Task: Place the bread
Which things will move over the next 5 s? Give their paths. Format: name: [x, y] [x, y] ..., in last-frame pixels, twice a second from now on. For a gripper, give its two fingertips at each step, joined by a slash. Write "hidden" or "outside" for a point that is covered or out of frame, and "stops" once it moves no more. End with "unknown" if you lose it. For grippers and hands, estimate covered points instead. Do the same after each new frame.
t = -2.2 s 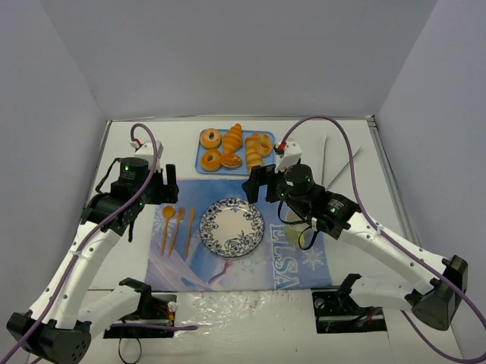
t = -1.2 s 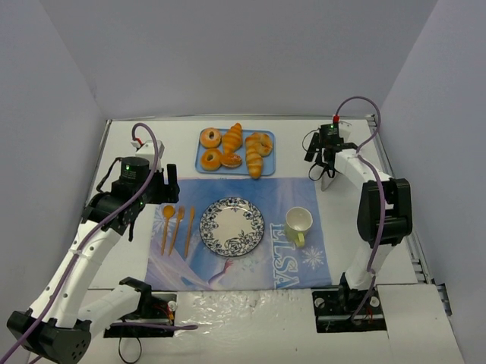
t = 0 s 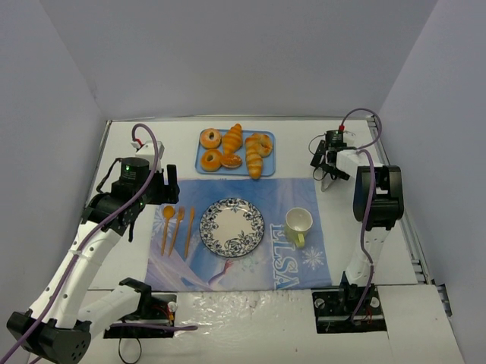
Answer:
metal tongs: [334, 163] [334, 163] [335, 161] [332, 153] [304, 148] [263, 152] [255, 163] [262, 172] [261, 177] [261, 179] [256, 181]
striped croissant: [254, 158] [254, 158] [254, 158] [254, 158] [254, 158] [254, 158] [254, 158] [254, 158] [254, 158] [253, 158] [243, 158]
right gripper: [314, 165]/[347, 179] [316, 164]/[345, 177] [320, 165]/[343, 175] [318, 160]/[341, 167] [294, 157]/[316, 159] [258, 166]/[277, 160] [248, 175]/[268, 166] [252, 183]/[276, 174] [251, 188]/[276, 178] [253, 191]/[273, 182] [254, 195]/[270, 185]

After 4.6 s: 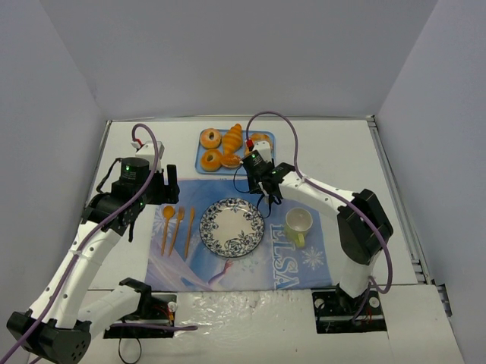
metal tongs: [260, 180] [255, 181] [241, 218] [239, 235] [241, 229] [245, 197] [249, 165] [244, 166] [246, 167] stops
striped croissant: [253, 158] [241, 157] [219, 199] [215, 221] [216, 226] stops
right gripper: [253, 192]/[273, 184] [254, 196]/[269, 186] [245, 233]/[256, 219] [241, 252]/[253, 234] [241, 249]/[258, 227] [243, 216]/[263, 197] [242, 180]/[263, 166] [240, 178]/[257, 164] [243, 178]/[259, 165] [245, 178]/[259, 166] [248, 177]/[261, 167]

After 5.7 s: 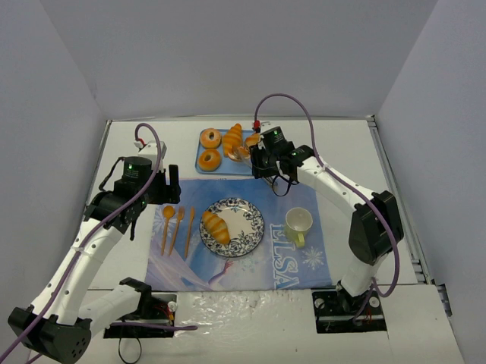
metal tongs: [251, 166] [246, 185] [248, 209] [253, 221] [254, 225] [254, 226] [254, 225] [253, 224] [253, 223] [295, 177] [327, 150]
small oval bun: [240, 153] [226, 171] [228, 193] [234, 207] [236, 212] stops
right gripper: [255, 177]/[266, 166] [249, 200]/[261, 186] [253, 224]/[263, 210] [256, 236]/[265, 220] [257, 241]/[265, 224] [257, 241]/[265, 224] [257, 241]/[266, 224] [256, 241]/[267, 221] [255, 240]/[267, 219] [290, 189]/[310, 178] [314, 159]/[339, 162]

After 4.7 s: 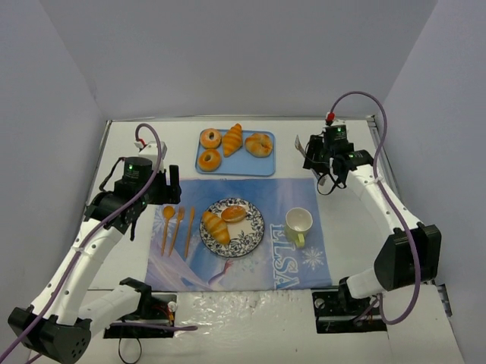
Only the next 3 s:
metal tongs: [313, 158] [336, 144] [338, 158] [338, 163] stops
right gripper: [305, 168]/[329, 161] [320, 153]/[345, 162] [323, 160]/[351, 171] [321, 163]/[353, 175] [319, 159]/[350, 170] [303, 156]/[324, 161] [272, 181]/[292, 182]

